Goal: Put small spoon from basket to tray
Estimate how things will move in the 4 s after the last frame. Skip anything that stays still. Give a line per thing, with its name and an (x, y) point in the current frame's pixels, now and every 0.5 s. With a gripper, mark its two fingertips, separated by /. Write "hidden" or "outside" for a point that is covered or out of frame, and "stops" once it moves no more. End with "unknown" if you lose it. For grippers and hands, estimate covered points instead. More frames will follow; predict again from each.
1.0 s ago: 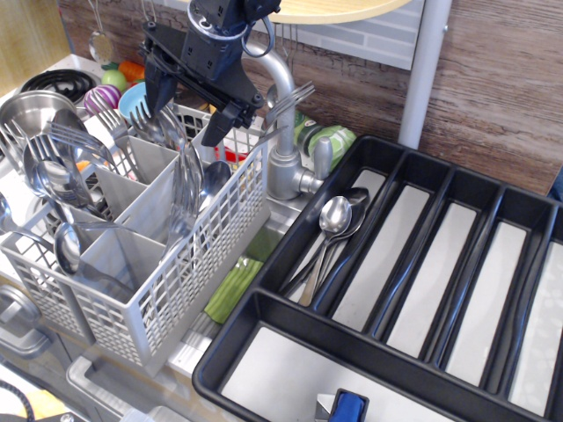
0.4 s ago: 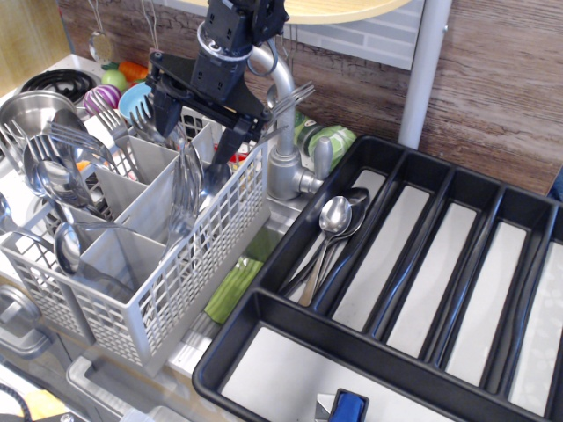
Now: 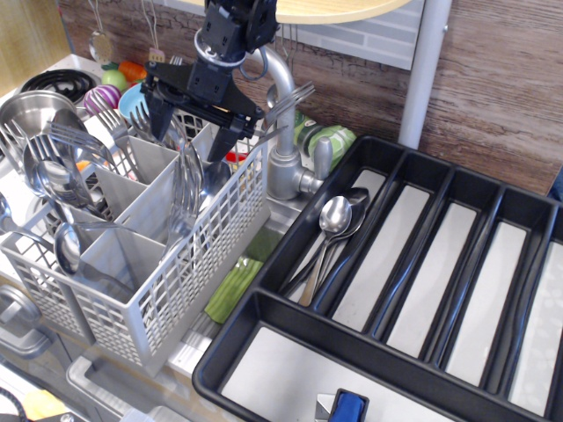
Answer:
small silver spoon: (180, 211) (180, 211) (179, 212) (177, 199) (171, 134) (242, 92) (311, 119) (316, 168) (325, 222)
large silver fork: (141, 239) (141, 239) (141, 239) (138, 232) (143, 214) (135, 226) stops
large silver spoon: (81, 202) (81, 202) (81, 202) (80, 201) (77, 197) (67, 193) stops
black robot gripper: (158, 139)/(213, 162) (155, 156)/(207, 174) (160, 170)/(200, 180) (175, 159)/(200, 168) (180, 97)/(194, 102) (271, 62)/(280, 65) (350, 60)/(360, 60) (343, 111)/(353, 111) (338, 162)/(348, 160)

